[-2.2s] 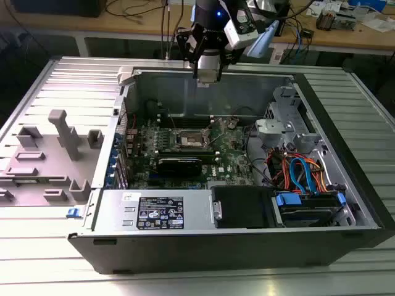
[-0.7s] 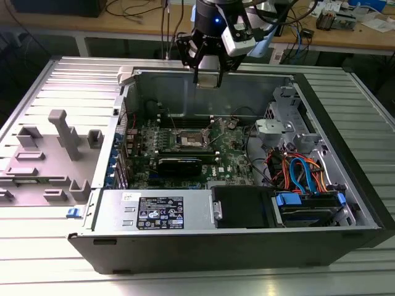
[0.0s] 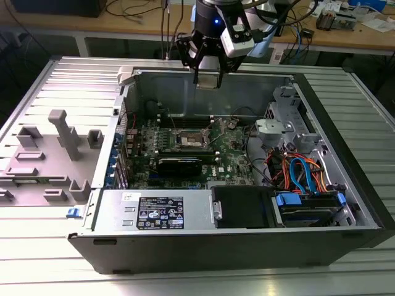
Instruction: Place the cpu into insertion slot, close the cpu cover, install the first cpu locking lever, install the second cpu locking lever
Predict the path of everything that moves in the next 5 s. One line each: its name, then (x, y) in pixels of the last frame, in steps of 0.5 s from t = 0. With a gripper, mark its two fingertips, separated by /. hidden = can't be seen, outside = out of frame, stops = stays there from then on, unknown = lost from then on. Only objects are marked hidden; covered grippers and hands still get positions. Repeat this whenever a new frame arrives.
silver cpu chip: (207, 82) (207, 83) (207, 84) (207, 85) (207, 87) (207, 90) (206, 91) stops
gripper: (217, 83)/(197, 80) (217, 83)/(197, 80) (217, 85)/(197, 81) (217, 86)/(197, 82) (217, 88)/(198, 83) (217, 91)/(198, 86) (217, 94)/(197, 88) stops

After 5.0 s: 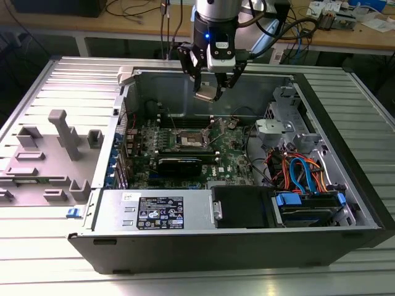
gripper: (217, 96)/(198, 90) (217, 96)/(198, 90) (217, 97)/(199, 90) (217, 99)/(200, 90) (217, 99)/(200, 91) (217, 99)/(200, 91) (216, 101)/(200, 92) (212, 102)/(197, 92) stops

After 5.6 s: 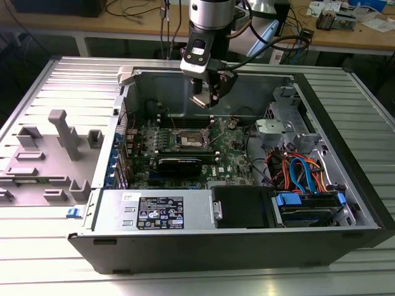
gripper: (212, 104)/(198, 93) (211, 105)/(198, 94) (211, 105)/(198, 94) (211, 105)/(198, 94) (211, 105)/(198, 94) (211, 105)/(199, 94) (209, 107)/(198, 96) (208, 110)/(199, 98) (207, 112)/(199, 99) stops

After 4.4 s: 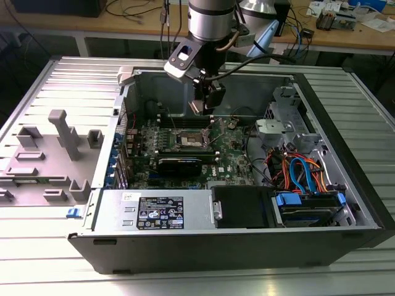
silver cpu chip: (201, 105) (201, 105) (201, 105) (201, 105) (201, 106) (201, 107) (200, 109) (200, 111) stops
gripper: (206, 113)/(199, 100) (206, 113)/(199, 100) (206, 113)/(199, 100) (206, 113)/(199, 100) (206, 113)/(199, 100) (205, 114)/(199, 101) (204, 116)/(199, 103) (204, 120)/(199, 107) stops

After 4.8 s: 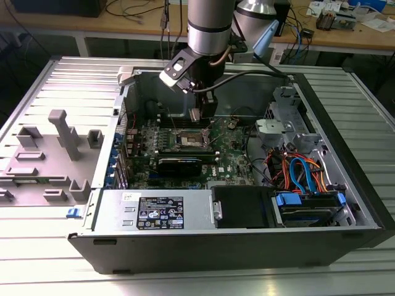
silver cpu chip: (200, 114) (200, 115) (200, 117) (199, 121) (196, 123) (193, 125) (191, 129) (191, 133) (191, 134) stops
gripper: (203, 122)/(199, 109) (203, 122)/(199, 109) (203, 122)/(199, 109) (202, 127)/(199, 114) (197, 132)/(196, 119) (193, 134)/(192, 121) (192, 137)/(192, 124) (192, 141)/(191, 128) (192, 143)/(191, 130) stops

